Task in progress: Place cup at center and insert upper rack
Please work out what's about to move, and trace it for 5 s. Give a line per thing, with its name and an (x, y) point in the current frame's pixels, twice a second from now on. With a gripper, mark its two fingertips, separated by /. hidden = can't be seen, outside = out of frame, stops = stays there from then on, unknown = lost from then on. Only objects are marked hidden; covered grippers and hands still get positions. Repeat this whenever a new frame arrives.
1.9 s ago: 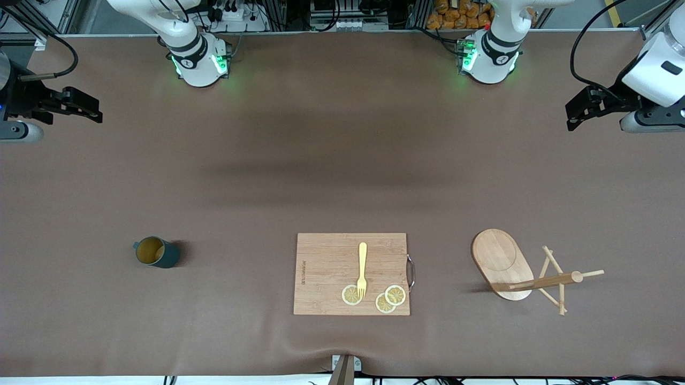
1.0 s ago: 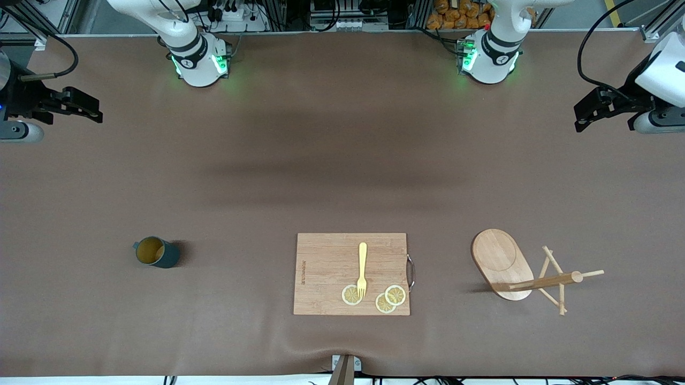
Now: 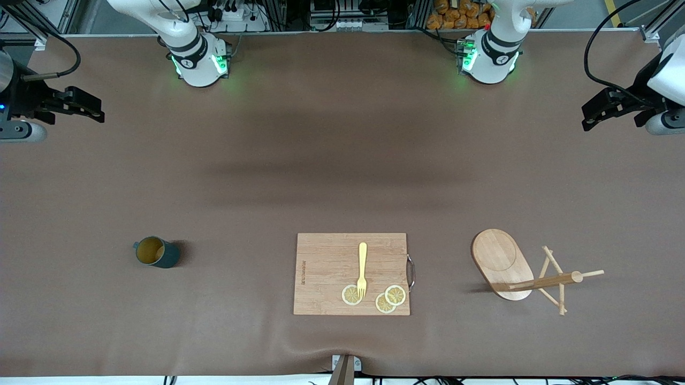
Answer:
dark teal mug: (156, 252) (156, 252) (156, 252) (156, 252) (156, 252) (156, 252) (156, 252) (156, 252) (156, 252) (162, 252) (187, 251)
robot's left gripper: (586, 127)/(634, 123) (586, 127)/(634, 123) (585, 127)/(634, 123) (585, 128)/(633, 123) (583, 128)/(631, 124) (579, 128)/(626, 125) (566, 127)/(614, 125) stops
robot's right gripper: (56, 120)/(101, 118) (65, 135)/(109, 133) (94, 177)/(134, 174) (127, 195)/(163, 192) (130, 247)/(162, 230) (117, 282)/(144, 258) (119, 282)/(143, 256) (125, 280)/(146, 253) (135, 277)/(154, 250) (147, 267)/(152, 259) (171, 261)/(172, 260)

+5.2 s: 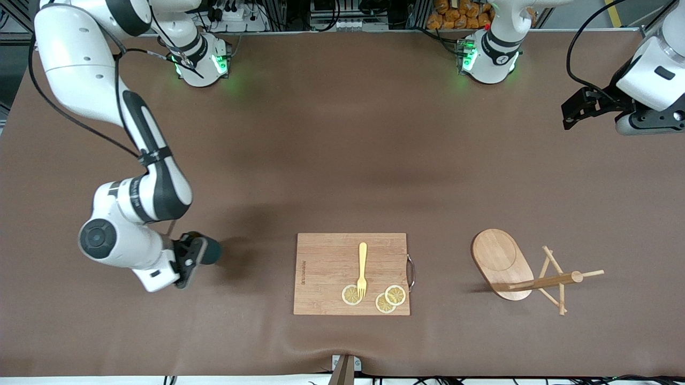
dark teal mug: (202, 250) (281, 234) hidden hidden hidden hidden hidden hidden (364, 182) stops
robot's left gripper: (567, 126)/(615, 124) (566, 127)/(614, 125) (573, 126)/(620, 123) (584, 125)/(633, 120) (590, 124)/(639, 119) (595, 124)/(644, 118) (596, 123)/(645, 118) (595, 123)/(643, 117) (569, 121)/(618, 115) (502, 125)/(545, 113) (414, 154)/(447, 133)
robot's right gripper: (192, 262)/(193, 261) (277, 246)/(277, 245) (340, 208)/(340, 206) (362, 186)/(362, 184) (360, 187)/(360, 186) (359, 188)/(359, 187) (359, 197)/(360, 184) (361, 204)/(365, 176) (335, 220)/(346, 190) (253, 248)/(275, 219) (200, 233)/(228, 204)

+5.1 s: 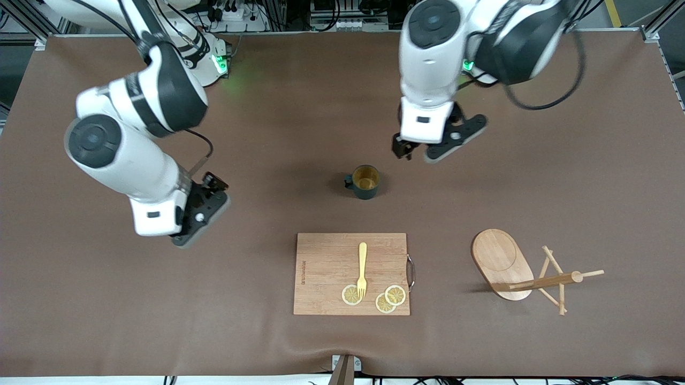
robot's left gripper: (406, 156)/(438, 135) (362, 171)/(388, 149) (335, 182)/(355, 160) (327, 185)/(343, 163) (317, 186)/(336, 168) (306, 178)/(329, 164) (309, 171)/(334, 161) (310, 169)/(330, 163) (321, 164)/(341, 159) (324, 166)/(344, 162) (327, 168)/(347, 165)
robot's right gripper: (193, 229)/(221, 201) (146, 195)/(179, 172) (118, 147)/(157, 138) (105, 134)/(145, 132) (92, 118)/(132, 125) (79, 116)/(119, 128) (64, 131)/(101, 143) (47, 128)/(84, 138) (40, 129)/(80, 135) (13, 126)/(57, 127) (5, 121)/(53, 121)

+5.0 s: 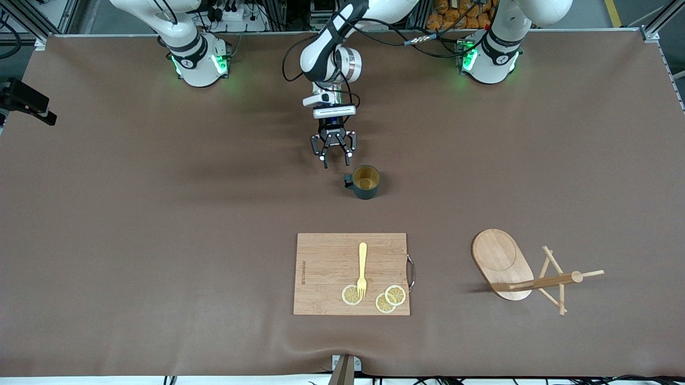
dark teal mug: (364, 182) (364, 182) (365, 183) (364, 182) (361, 182) (360, 182) (357, 177) (352, 166) (353, 159) (363, 160) (377, 166)
robot's left gripper: (327, 168)/(347, 165) (328, 172)/(348, 170) (333, 181)/(351, 180) (332, 184)/(346, 183) (336, 185)/(343, 185) (342, 189)/(344, 189) (337, 189)/(338, 188) (328, 178)/(330, 178) (332, 172)/(333, 171) (334, 165)/(335, 163) (350, 178)/(351, 177)
robot's right gripper: (5, 121)/(53, 121) (10, 122)/(58, 121) (23, 127)/(70, 125) stops

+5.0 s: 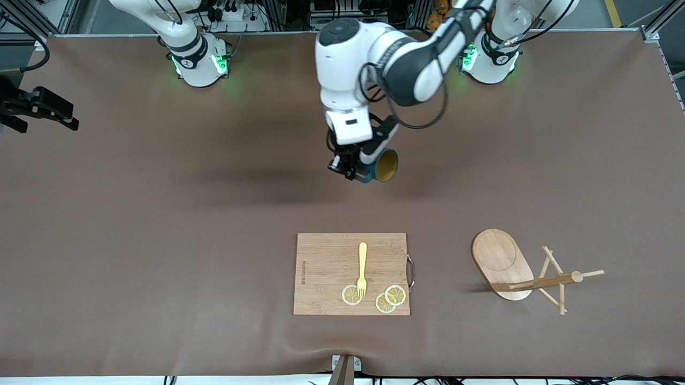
dark teal mug: (377, 166) (406, 185) (431, 192) (468, 202) (496, 207) (520, 210) (528, 213) (526, 215) (526, 221) (528, 228) (531, 233)
robot's left gripper: (350, 178)/(351, 177) (384, 197)/(385, 195) (420, 216)/(420, 214) (459, 230)/(458, 228) (503, 229)/(502, 227) (522, 230)/(522, 228) (527, 234)/(527, 232) (527, 235)/(527, 233) (527, 242)/(527, 240) (530, 248)/(530, 247) (535, 254)/(534, 252)

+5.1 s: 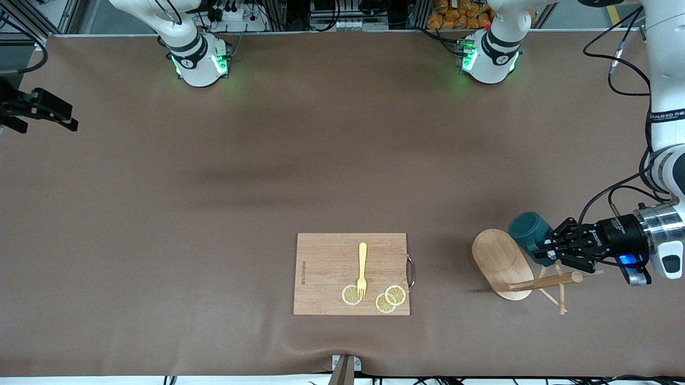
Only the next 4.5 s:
dark teal mug: (531, 234) (533, 240) (537, 244) (541, 247) (543, 249) (543, 252) stops
robot's left gripper: (535, 255)/(535, 253) (537, 261)/(536, 259) (540, 263)/(540, 262) (545, 264)/(544, 263) (547, 270)/(545, 265) (562, 283)/(548, 255) (570, 284)/(554, 252) (578, 283)/(560, 251) (611, 266)/(592, 236) (595, 247)/(591, 221)
robot's right gripper: (28, 129)/(75, 127) (15, 123)/(57, 127) (19, 122)/(61, 127) stops

